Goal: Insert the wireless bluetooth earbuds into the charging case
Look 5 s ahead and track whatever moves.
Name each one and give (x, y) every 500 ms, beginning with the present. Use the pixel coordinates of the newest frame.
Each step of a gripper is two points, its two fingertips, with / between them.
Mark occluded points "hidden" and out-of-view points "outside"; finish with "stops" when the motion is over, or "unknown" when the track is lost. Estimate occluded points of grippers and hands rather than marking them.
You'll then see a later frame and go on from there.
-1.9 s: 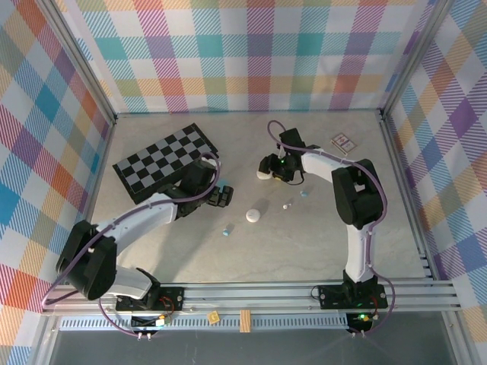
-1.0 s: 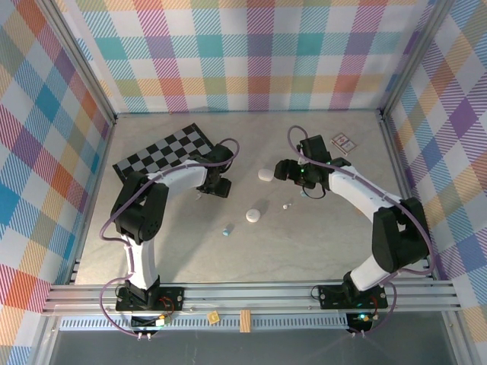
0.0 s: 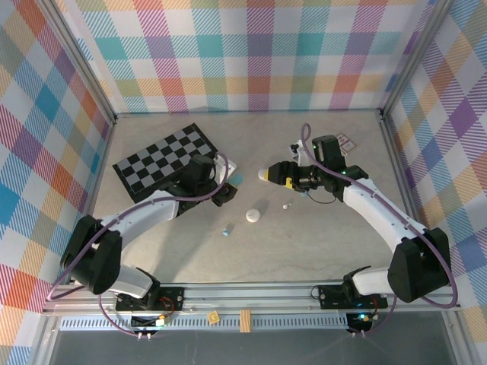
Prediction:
blue charging case: (235, 180) (240, 183) (245, 186) (248, 183) (251, 178) (251, 175) (248, 173) stops
robot's left gripper: (228, 183)/(235, 189) (245, 185)/(249, 193) (246, 187)/(250, 196) (245, 187)/(249, 196) (236, 177)/(249, 199) (241, 169)/(250, 190) (247, 166)/(251, 182) (248, 168)/(251, 183) stops
robot's right gripper: (266, 177)/(278, 182) (256, 182)/(264, 188) (250, 187)/(256, 191) (252, 185)/(254, 187) (257, 177)/(258, 180) (257, 170)/(257, 173) (254, 168)/(253, 171) stops

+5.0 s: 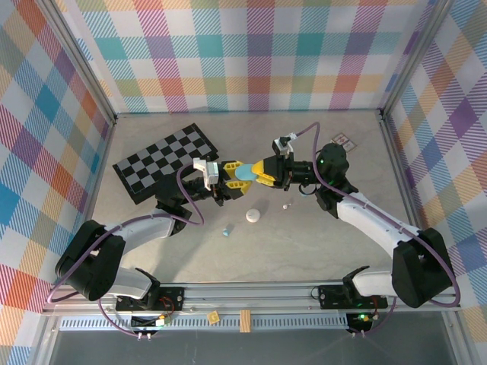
blue charging case: (246, 173) (250, 178) (250, 182) (248, 181) (246, 182) (244, 184) (244, 184) (245, 183) stops
robot's left gripper: (248, 170)/(251, 180) (251, 176)/(252, 185) (252, 181)/(252, 190) (250, 182)/(250, 191) (249, 183)/(249, 193) (247, 185)/(247, 195) (246, 189)/(246, 199) (247, 186)/(247, 205) (246, 179)/(248, 200) (248, 181)/(249, 196) (249, 179)/(250, 194)
robot's right gripper: (252, 170)/(252, 174) (261, 168)/(271, 167) (259, 199)/(271, 175) (255, 186)/(272, 164) (255, 175)/(274, 157) (252, 176)/(262, 164) (249, 179)/(251, 176) (251, 176)/(251, 174) stops

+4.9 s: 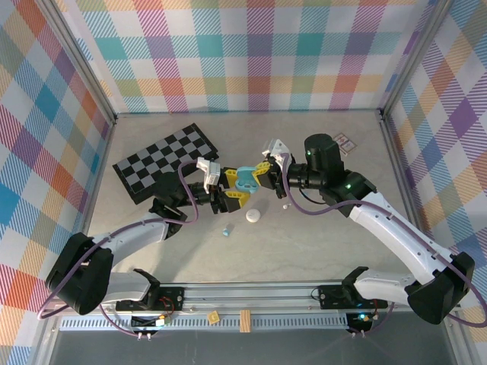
robot's right gripper: (253, 174)/(253, 173) (253, 173)/(254, 171) (253, 173)/(254, 172) (253, 173)/(254, 171) (252, 176)/(256, 166) (265, 180)/(277, 162) (297, 169)/(313, 167) (305, 186)/(315, 197) (300, 187)/(308, 199) (298, 183)/(305, 193) (296, 179)/(302, 187)

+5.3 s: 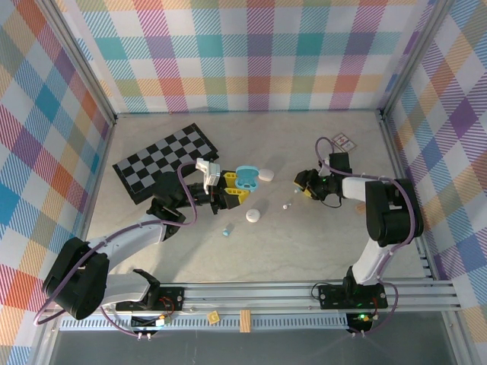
blue earbud: (298, 191) (297, 190) (296, 189) (295, 189) (292, 189) (288, 189) hidden hidden hidden hidden (259, 186)
robot's right gripper: (295, 182)/(302, 189) (295, 183)/(300, 190) (293, 184)/(297, 189) (294, 185)/(297, 189) (290, 185)/(293, 188) (286, 185)/(290, 188) (286, 185)/(289, 187) (294, 183)/(298, 184) (300, 195)/(304, 196) (295, 188)/(299, 189) (273, 184)/(276, 184)

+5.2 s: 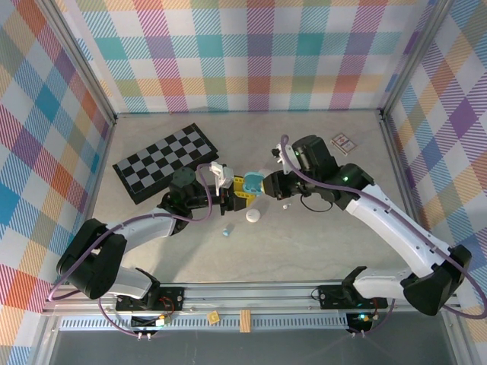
blue charging case: (253, 184) (253, 184) (253, 184) (239, 177) (225, 169) (207, 158) (199, 154) stops
blue earbud: (259, 186) (256, 189) hidden hidden (229, 173) (214, 161) (206, 158) stops
robot's left gripper: (253, 187)/(255, 196) (253, 187)/(255, 196) (253, 188)/(254, 197) (251, 188)/(253, 197) (229, 175)/(232, 182) (205, 159)/(210, 165) (199, 157)/(205, 163) stops
robot's right gripper: (263, 186)/(266, 185) (259, 187)/(262, 186) (254, 190)/(260, 187) (260, 187)/(273, 179) (261, 200)/(274, 198) (237, 236)/(248, 231) (226, 238)/(233, 232) (232, 228)/(239, 223) (229, 221)/(239, 219) (225, 223)/(234, 226) (222, 225)/(230, 228)

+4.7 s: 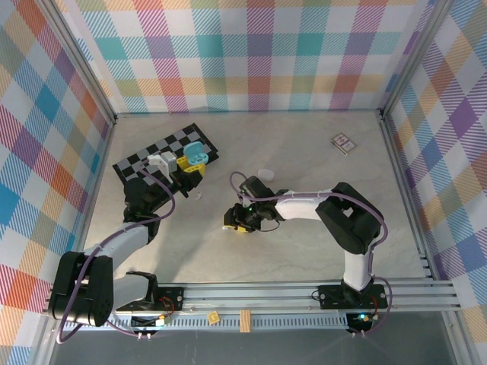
blue charging case: (196, 154) (196, 154) (196, 154) (196, 154) (196, 154) (196, 154) (196, 154) (202, 158) (226, 171) (235, 175) (240, 175)
blue earbud: (202, 157) (202, 157) (202, 157) (202, 157) (202, 157) (202, 157) (202, 157) (209, 162) (231, 174) hidden hidden
blue earbud: (226, 227) (224, 227) (223, 228) (222, 228) (222, 229) (222, 230) (223, 233) (239, 213) hidden hidden hidden
robot's left gripper: (196, 158)/(202, 163) (196, 158)/(202, 163) (196, 158)/(202, 163) (196, 158)/(202, 163) (196, 158)/(202, 163) (196, 158)/(202, 163) (196, 158)/(202, 163) (200, 161)/(207, 167) (225, 175)/(231, 182) (238, 175)/(244, 183) (245, 177)/(250, 185)
robot's right gripper: (225, 226)/(234, 229) (221, 224)/(228, 227) (219, 223)/(224, 225) (219, 224)/(224, 225) (219, 225)/(224, 226) (218, 227)/(224, 227) (219, 231)/(223, 231) (234, 213)/(237, 213) (255, 178)/(258, 178) (249, 171)/(253, 171) (245, 173)/(248, 173)

